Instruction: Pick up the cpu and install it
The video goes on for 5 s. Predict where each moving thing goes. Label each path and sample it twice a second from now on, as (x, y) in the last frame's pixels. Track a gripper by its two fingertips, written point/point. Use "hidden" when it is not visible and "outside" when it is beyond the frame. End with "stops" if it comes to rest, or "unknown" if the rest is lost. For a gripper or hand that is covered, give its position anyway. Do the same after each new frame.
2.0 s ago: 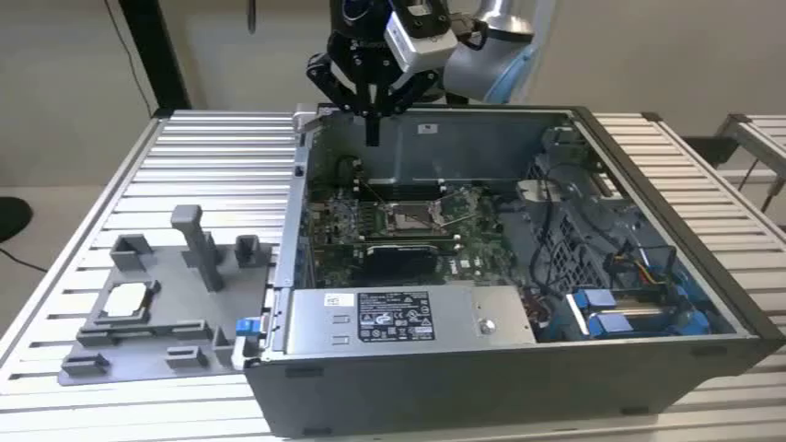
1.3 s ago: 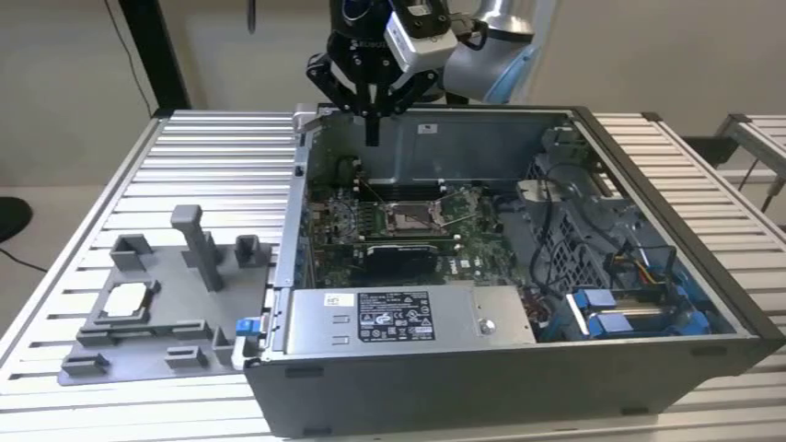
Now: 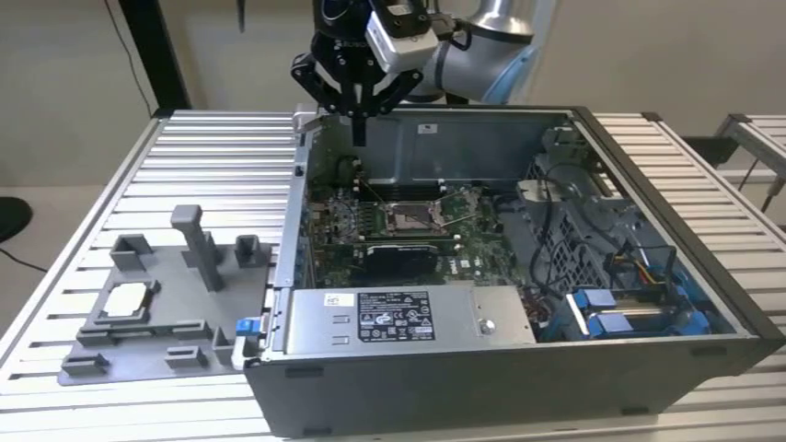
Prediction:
gripper: (361, 141)/(361, 141) (352, 141)/(352, 141) (342, 141)/(342, 141) (333, 143)/(333, 143) (323, 145)/(323, 145) (312, 147)/(312, 147) (300, 148)/(300, 148) (288, 150)/(288, 150) (274, 151)/(274, 151) (260, 152)/(260, 152) (244, 154)/(244, 154)

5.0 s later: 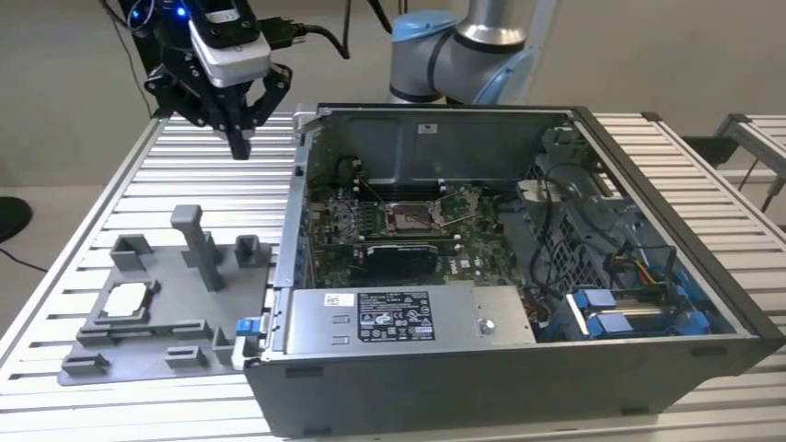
gripper: (244, 154)/(244, 154) (229, 154)/(229, 154) (214, 154)/(214, 154) (197, 153)/(197, 153) (182, 152)/(182, 152) (168, 152)/(168, 152) (153, 152)/(153, 152) (136, 152)/(136, 152) (120, 153)/(120, 153) (104, 153)/(104, 153) (84, 153)/(84, 153)

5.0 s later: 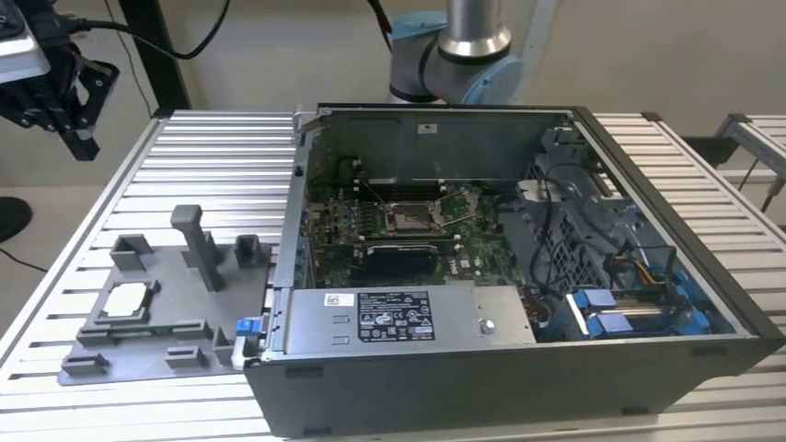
gripper: (84, 153)/(84, 153) (71, 154)/(71, 154) (71, 154)/(71, 154) (71, 154)/(71, 154) (72, 154)/(72, 154) (75, 160)/(75, 160) (78, 168)/(78, 168) (80, 175)/(80, 175) (83, 182)/(83, 182) (85, 188)/(85, 188) (87, 193)/(87, 193)

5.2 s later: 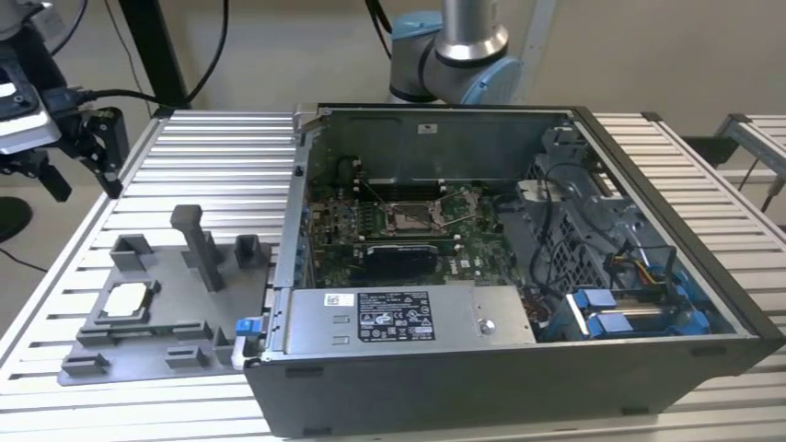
gripper: (89, 195)/(89, 195) (91, 200)/(91, 200) (93, 204)/(93, 204) (94, 205)/(94, 205) (94, 206)/(94, 206) (95, 207)/(95, 207) (95, 207)/(95, 207) (98, 212)/(98, 212) (101, 218)/(101, 218) (104, 225)/(104, 225) (104, 233)/(104, 233)

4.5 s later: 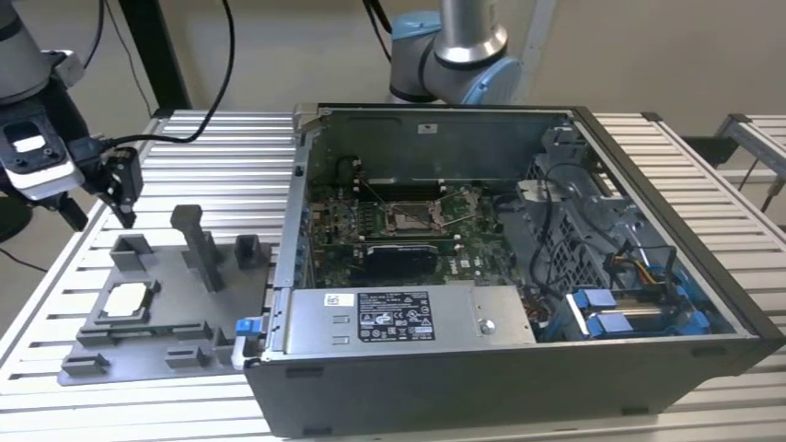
gripper: (104, 225)/(104, 225) (104, 233)/(104, 233) (105, 236)/(105, 236) (105, 239)/(105, 239) (105, 242)/(105, 242) (106, 246)/(106, 246) (108, 251)/(108, 251) (109, 255)/(109, 255) (110, 259)/(110, 259) (112, 263)/(112, 263) (114, 268)/(114, 268)

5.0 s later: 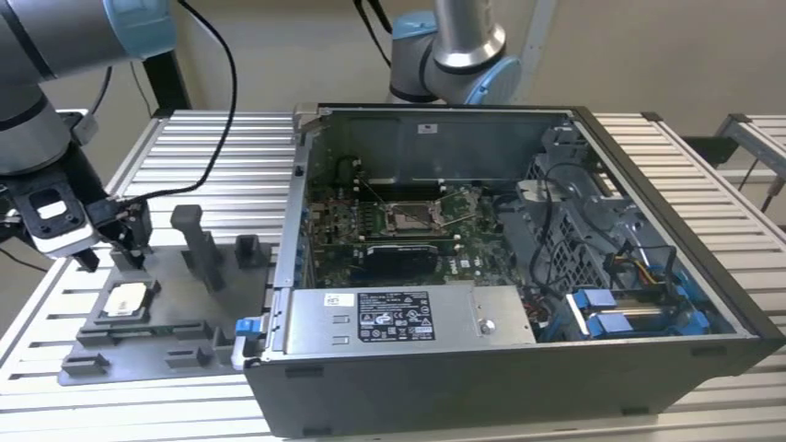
gripper: (114, 268)/(114, 268) (115, 272)/(115, 272) (116, 277)/(116, 277) (115, 282)/(115, 282) (115, 286)/(115, 286) (116, 290)/(116, 290) (116, 294)/(116, 294) stops

